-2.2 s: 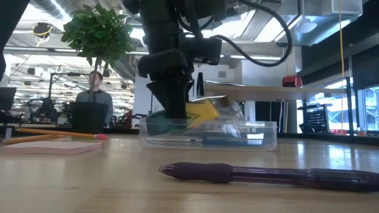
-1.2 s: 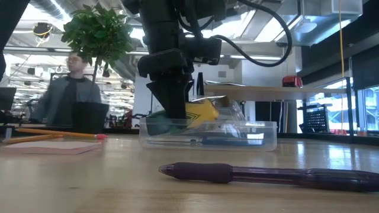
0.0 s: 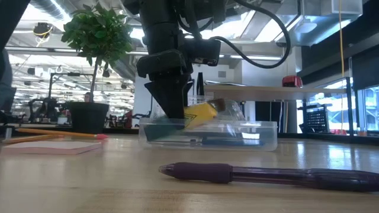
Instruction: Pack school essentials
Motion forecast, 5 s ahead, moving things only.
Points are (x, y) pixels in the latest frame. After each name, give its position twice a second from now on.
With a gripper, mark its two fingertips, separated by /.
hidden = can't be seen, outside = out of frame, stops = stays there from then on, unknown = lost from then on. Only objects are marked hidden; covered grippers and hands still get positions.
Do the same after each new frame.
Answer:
green and yellow crayon box: (182, 121) (183, 126) (183, 131) (184, 135) stops
robot's left gripper: (186, 122)/(181, 128) (187, 118)/(183, 123) (171, 81)/(166, 78) (105, 62)/(77, 46) (61, 49)/(9, 26) (47, 39)/outside (51, 39)/outside (54, 39)/(1, 12) (59, 38)/(11, 14) (60, 38)/(10, 14) (62, 37)/(13, 13)
robot's right gripper: outside outside outside outside outside outside outside outside/(345, 39) (363, 116)/(315, 127) (307, 142)/(282, 141) (300, 168)/(275, 160)

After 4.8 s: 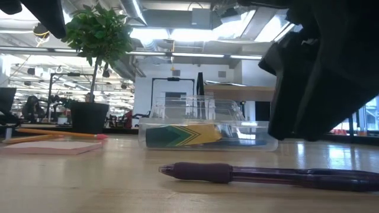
purple pen: (275, 176) (275, 176) (272, 175) (272, 173) (271, 173) (265, 143) (227, 92) (214, 85) (204, 97) (201, 108) (201, 111)
robot's left gripper: (62, 37)/(13, 13) (62, 37)/(13, 13) (62, 37)/(13, 13) (62, 37)/(13, 13) (62, 37)/(13, 13) (62, 37)/(12, 12) (61, 37)/(11, 11) (60, 37)/(9, 13) (62, 36)/(15, 12) (62, 36)/(19, 12) (73, 33)/(42, 13)
robot's right gripper: (299, 140)/(274, 139) (299, 206)/(275, 186) (281, 199)/(272, 189) (280, 197)/(275, 192) (276, 182)/(271, 178) (268, 151)/(264, 149) (232, 99)/(230, 99) (221, 79)/(220, 79) (203, 103)/(203, 102) (202, 112)/(202, 111) (201, 115)/(201, 114)

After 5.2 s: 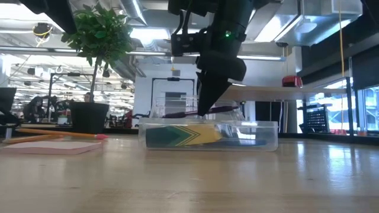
purple pen: (201, 112) (203, 137) stops
robot's left gripper: (73, 33)/(42, 13) (74, 33)/(42, 13) (63, 39)/(41, 26) (42, 42)/(47, 47) (76, 42)/(83, 39) (50, 60)/(77, 43) (19, 57)/(67, 37) (12, 77)/(65, 63) (24, 79)/(78, 63) (52, 75)/(104, 46) (39, 83)/(94, 65)
robot's right gripper: (201, 116)/(201, 115) (201, 117)/(202, 115) (207, 98)/(206, 98) (222, 3)/(219, 7) outside outside outside outside outside stops

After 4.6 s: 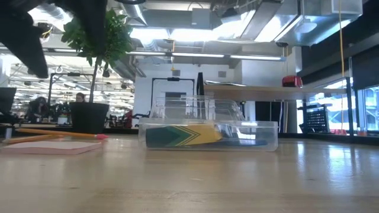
robot's left gripper: (46, 77)/(98, 53) (37, 92)/(91, 77) (21, 104)/(79, 100) (28, 121)/(87, 120) (23, 130)/(85, 129) (27, 142)/(89, 141) (25, 147)/(88, 149) (21, 142)/(85, 145) (29, 144)/(94, 144) (29, 152)/(93, 154) (25, 151)/(88, 154)

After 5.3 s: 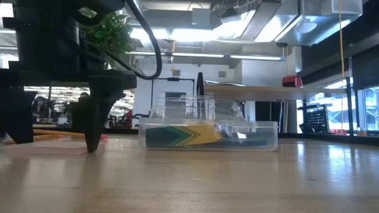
pink sticky note pad: (56, 147) (56, 147) (56, 147) (56, 142) (57, 138) (57, 135) (73, 102) (127, 92) (157, 92) (175, 102) (176, 110)
robot's left gripper: (23, 151)/(87, 154) (19, 151)/(84, 155) (25, 151)/(86, 155) (26, 150)/(79, 155) (33, 149)/(78, 154) (37, 143)/(76, 148) (58, 115)/(89, 114) (118, 103)/(134, 100) (162, 98)/(170, 97) (169, 107)/(170, 110) (171, 110)/(171, 113)

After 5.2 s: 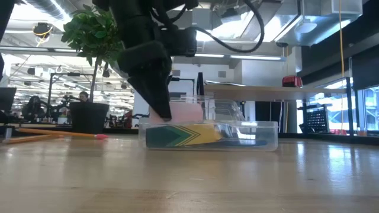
pink sticky note pad: (176, 114) (176, 114) (176, 117) (176, 120) (175, 124) stops
robot's left gripper: (170, 116)/(169, 120) (172, 117)/(168, 120) (172, 118)/(169, 120) (173, 116)/(169, 116) (151, 89)/(152, 83) (103, 71)/(106, 70) (79, 89)/(81, 95) (65, 114)/(61, 122) (76, 119)/(73, 128) (79, 120)/(74, 130) (74, 127)/(68, 138)

